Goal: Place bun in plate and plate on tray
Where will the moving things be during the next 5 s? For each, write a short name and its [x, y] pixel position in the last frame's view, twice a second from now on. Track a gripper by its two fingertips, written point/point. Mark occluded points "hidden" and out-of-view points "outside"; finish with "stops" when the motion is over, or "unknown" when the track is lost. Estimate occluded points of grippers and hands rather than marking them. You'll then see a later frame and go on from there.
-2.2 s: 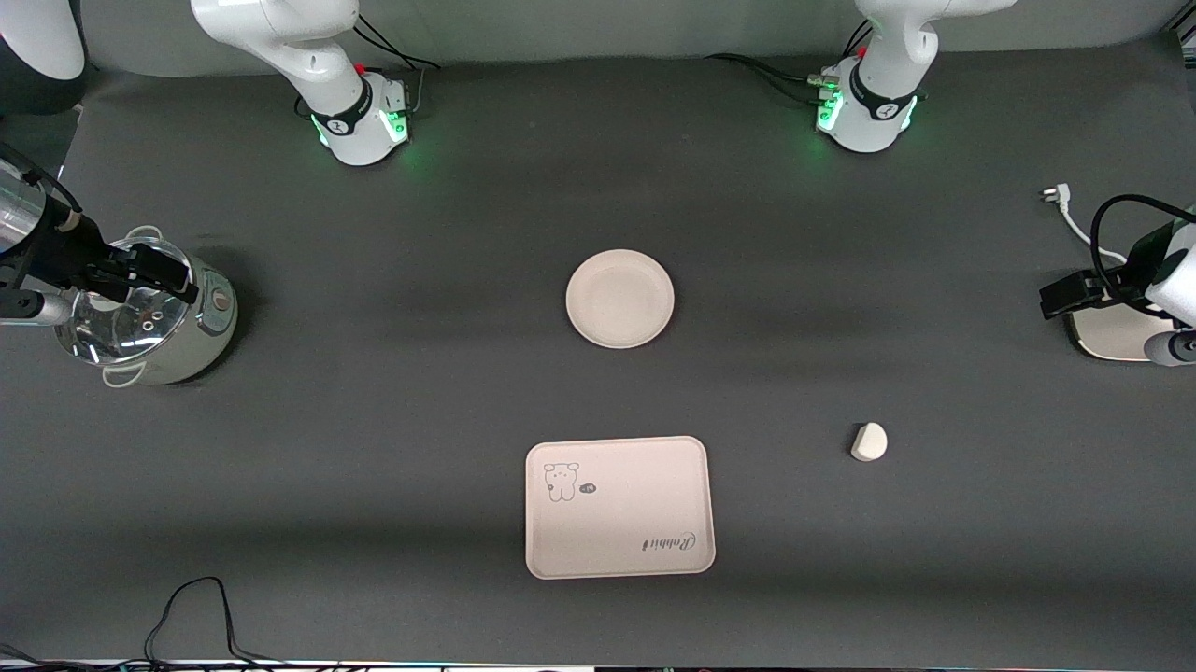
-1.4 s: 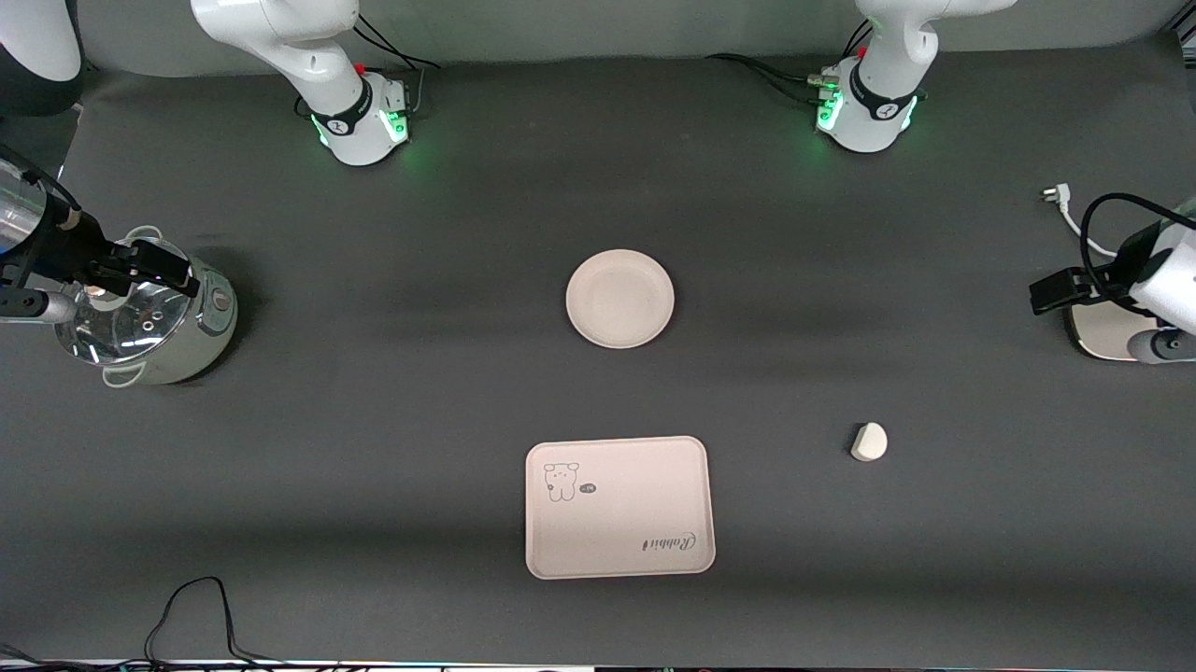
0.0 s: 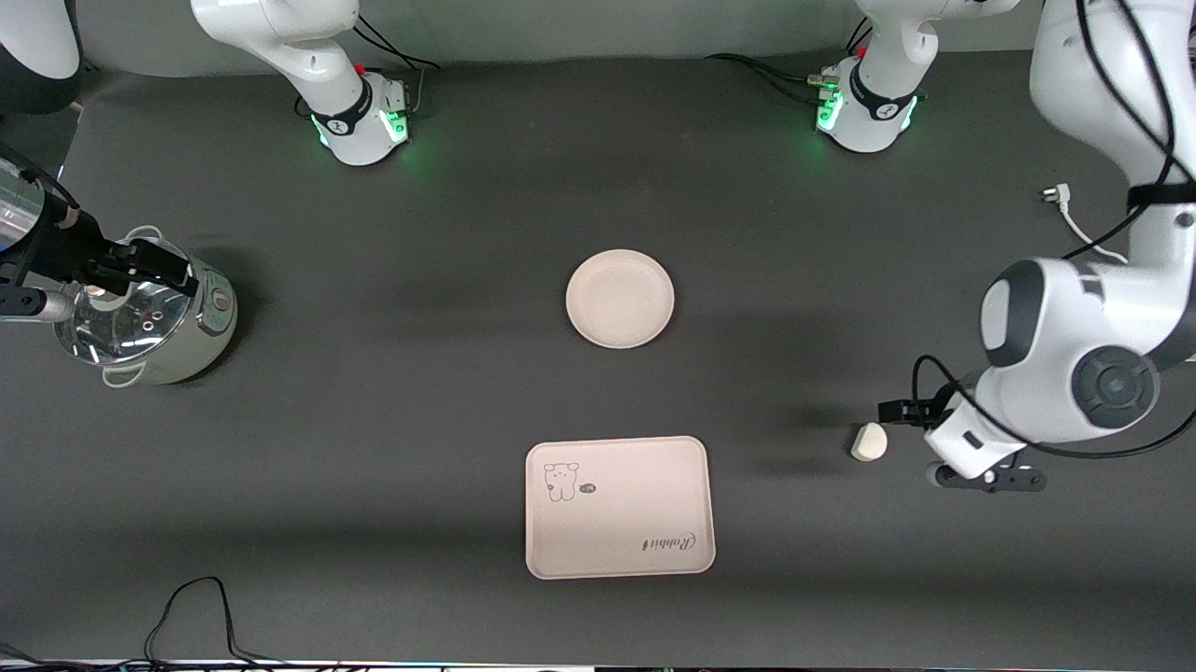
small white bun: [869, 442] [869, 442] [869, 442] [870, 442] [908, 405] [946, 368] [982, 325] [909, 310] hidden hidden hidden
robot's left gripper: [888, 417]/[949, 419] [856, 434]/[909, 436] [846, 435]/[897, 438] [850, 437]/[885, 439] [870, 443]/[876, 443] [923, 398]/[933, 399] [977, 306]/[992, 306] [912, 294]/[926, 294] [744, 319]/[756, 316] [670, 313]/[679, 310] [627, 299]/[635, 296]
robot's right gripper: [129, 289]/[192, 290] [136, 298]/[199, 299] [142, 300]/[205, 301] [139, 300]/[201, 302] [142, 299]/[204, 300] [142, 297]/[205, 297] [223, 298]/[282, 294] [371, 302]/[422, 295] [433, 295]/[481, 287] [466, 297]/[513, 289] [507, 325]/[552, 320]

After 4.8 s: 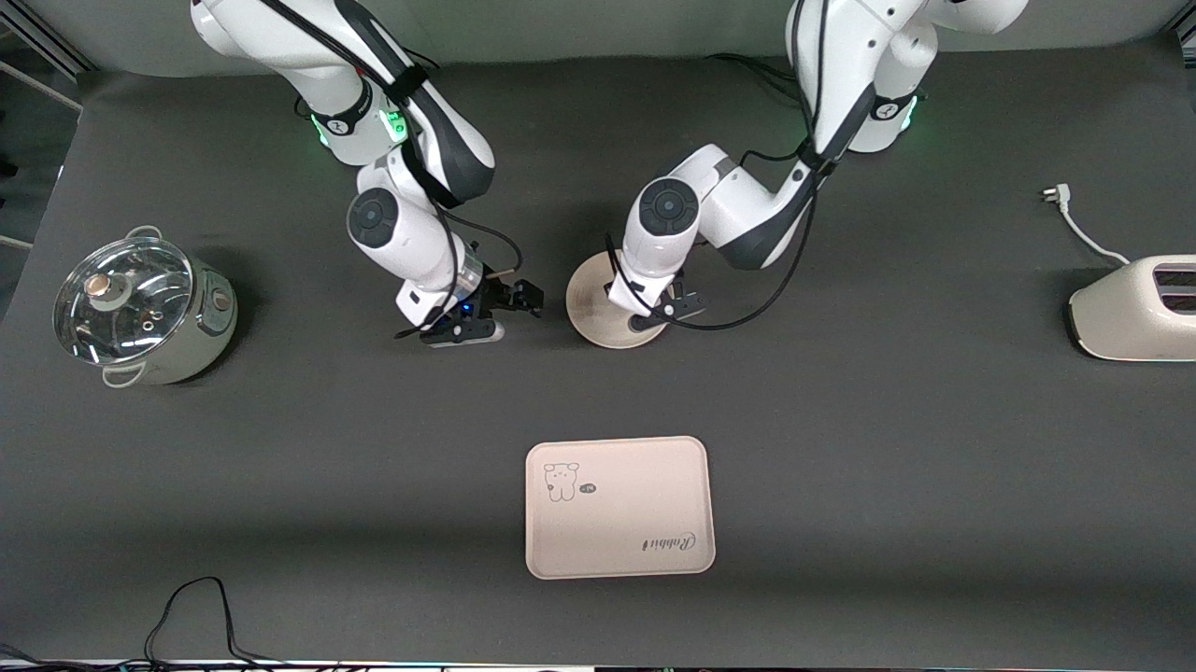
small white bun: hidden hidden hidden [630, 304] [630, 306] [625, 320] [614, 378] [618, 464] [621, 531] stops
round cream plate: [620, 299] [620, 299] [620, 299] [620, 299] [620, 300] [615, 314] [605, 368] [610, 452] [614, 516] stops
robot's left gripper: [633, 297]/[642, 294] [621, 303]/[640, 295] [619, 311]/[662, 293] [703, 340]/[754, 320] [822, 350]/[885, 337] [957, 335]/[1026, 326] [995, 310]/[1069, 302] [1002, 306]/[1077, 297] [1003, 305]/[1077, 296] [1001, 299]/[1075, 290] [1010, 298]/[1084, 290]
robot's right gripper: [492, 319]/[538, 313] [533, 330]/[577, 326] [547, 327]/[591, 323] [565, 300]/[604, 293] [563, 310]/[582, 306] [566, 315]/[570, 314] [545, 364]/[548, 364] [559, 458]/[562, 458] [558, 505]/[560, 505] [552, 504]/[569, 506] [497, 485]/[545, 493]

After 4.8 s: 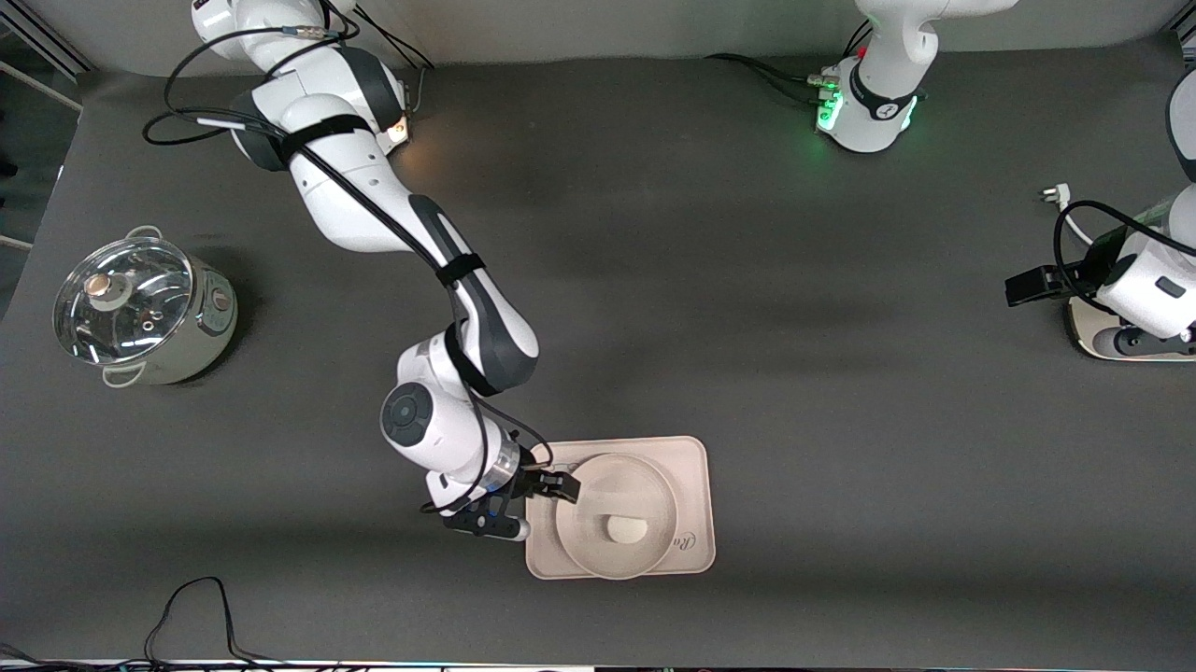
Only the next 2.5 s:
robot's right gripper: [532, 493]/[571, 498] [390, 464]/[443, 474] [243, 410]/[298, 419] [178, 343]/[239, 345] [170, 289]/[232, 287] [172, 281]/[235, 278]

